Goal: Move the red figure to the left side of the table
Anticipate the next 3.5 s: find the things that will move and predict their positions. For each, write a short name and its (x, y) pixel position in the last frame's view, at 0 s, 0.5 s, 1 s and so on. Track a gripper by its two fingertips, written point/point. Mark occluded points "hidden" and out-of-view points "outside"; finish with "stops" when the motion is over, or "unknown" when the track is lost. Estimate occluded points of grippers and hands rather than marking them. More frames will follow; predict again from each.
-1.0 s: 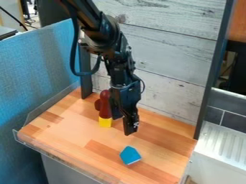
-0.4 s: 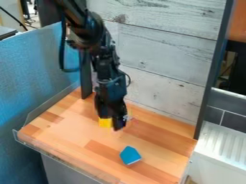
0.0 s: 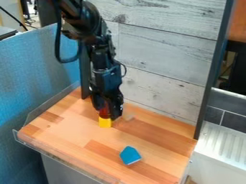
dark red pawn figure: (106, 105) (106, 105) (105, 105) (104, 105) (106, 106) (117, 109) (140, 116) (149, 121)
black robot gripper: (115, 119)/(98, 109) (112, 112)/(94, 103) (110, 107)/(91, 99) (108, 104)/(91, 98) (109, 105)/(96, 101) (120, 108)/(107, 103) (140, 115)/(128, 109) (151, 121)/(140, 115)

